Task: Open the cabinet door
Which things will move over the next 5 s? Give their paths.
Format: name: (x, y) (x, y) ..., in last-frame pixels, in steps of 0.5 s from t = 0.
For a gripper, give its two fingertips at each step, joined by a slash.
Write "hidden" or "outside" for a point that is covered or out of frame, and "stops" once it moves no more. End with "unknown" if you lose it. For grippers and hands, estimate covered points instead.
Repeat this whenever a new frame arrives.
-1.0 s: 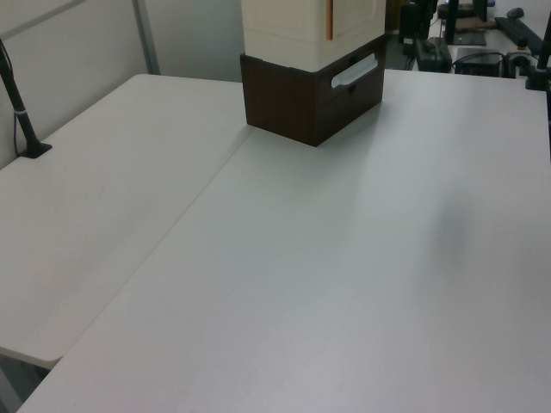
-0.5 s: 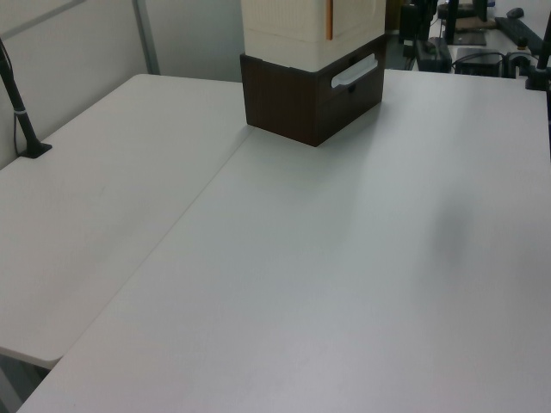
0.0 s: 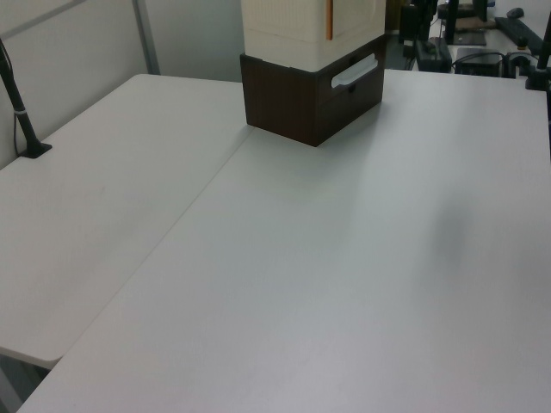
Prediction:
gripper: (423, 38)/(410, 54) (423, 36)/(411, 52) (411, 29)/(405, 46) (403, 26)/(394, 42) (380, 22)/(372, 32) (362, 8)/(353, 14) (350, 9)/(339, 14) (342, 4)/(330, 8) (335, 1)/(323, 4) (331, 2)/(328, 3) (334, 2)/(331, 4)

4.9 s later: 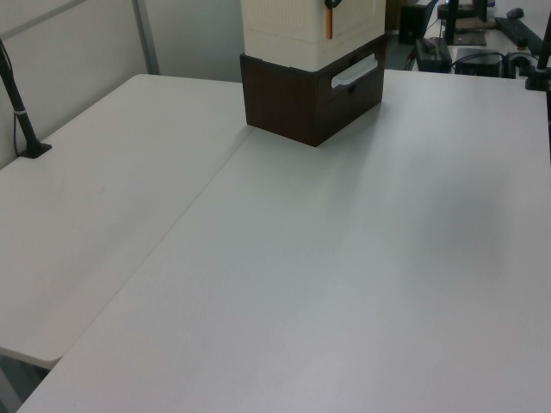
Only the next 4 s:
cream cabinet door with orange handle: (351, 17) (357, 18) (370, 21) (391, 19) (411, 16) (424, 14) (429, 13) stops
gripper: (332, 2)/(329, 3) (349, 5)/(345, 6) (373, 6)/(370, 8) (423, 3)/(418, 6) outside/(443, 4) outside outside outside (425, 32)/(410, 42)

